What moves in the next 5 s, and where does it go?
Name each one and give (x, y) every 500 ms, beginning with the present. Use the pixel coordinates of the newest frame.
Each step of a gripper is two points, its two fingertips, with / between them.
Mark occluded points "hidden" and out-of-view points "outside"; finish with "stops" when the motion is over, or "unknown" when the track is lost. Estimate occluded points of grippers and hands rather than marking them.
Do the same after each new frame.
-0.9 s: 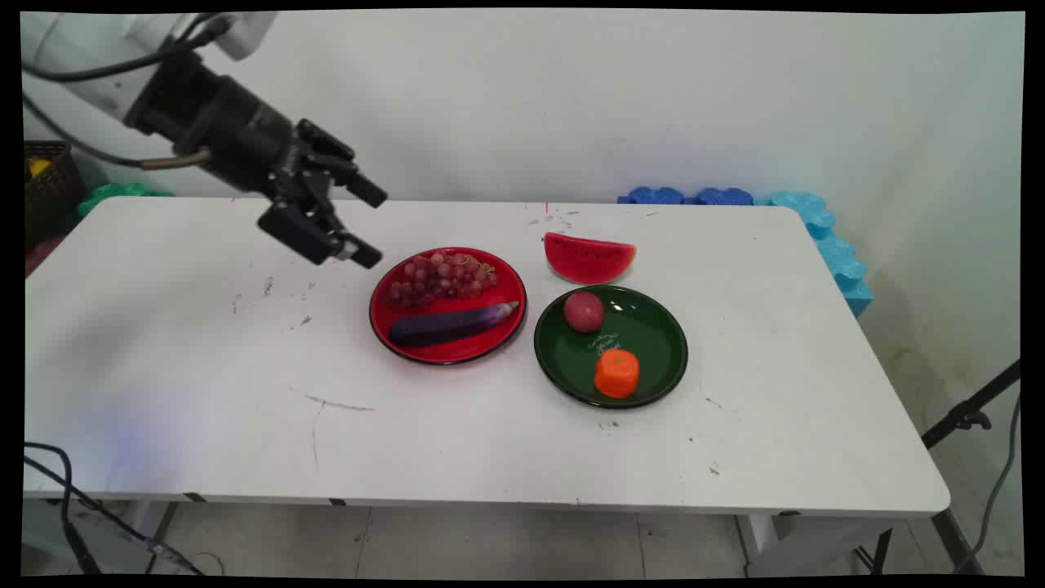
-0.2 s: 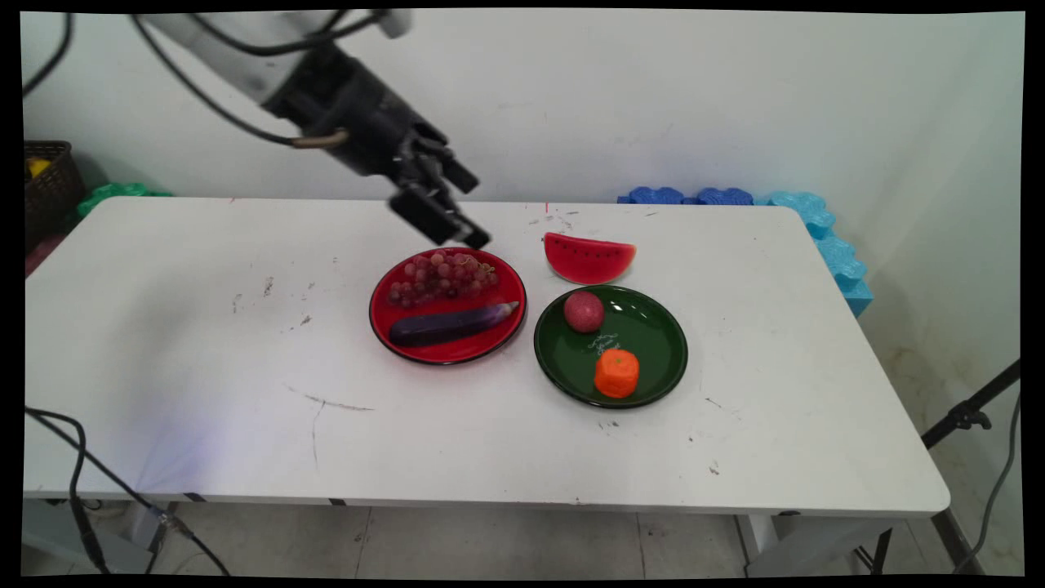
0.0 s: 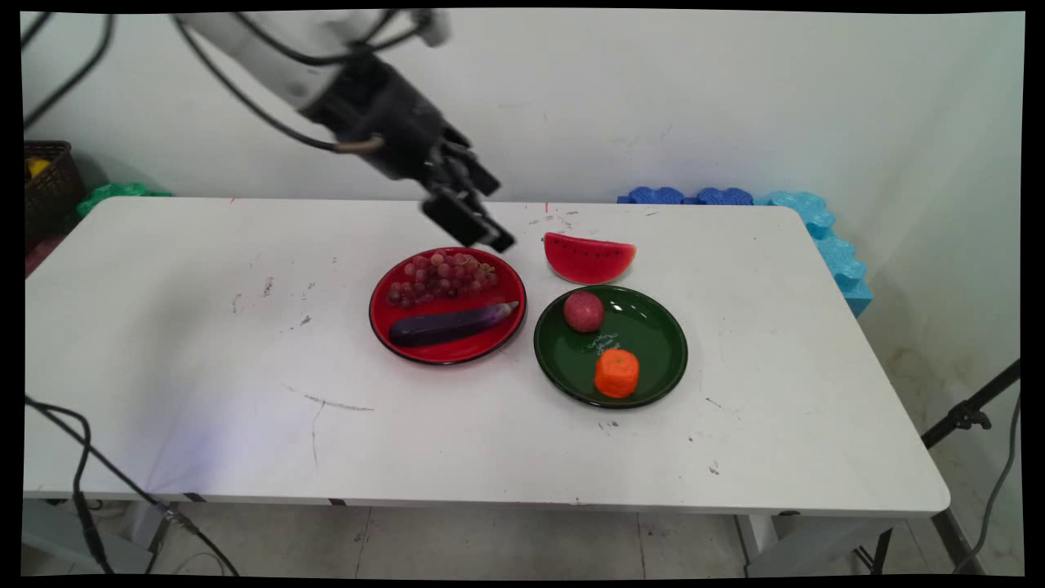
orange carrot piece: (617, 372) (617, 372) (617, 372) (617, 372) (617, 372) (617, 364) (616, 350) (606, 337) (557, 333) (515, 340) (498, 368)
black robot gripper: (509, 245)/(495, 189) (580, 287)/(562, 230) (606, 325)/(594, 273) (613, 352)/(605, 303) (619, 378)/(615, 334) (623, 378)/(620, 338) (624, 360)/(621, 323) (615, 346)/(613, 311) (566, 342)/(565, 306) (522, 351)/(524, 313) (503, 379)/(506, 341)

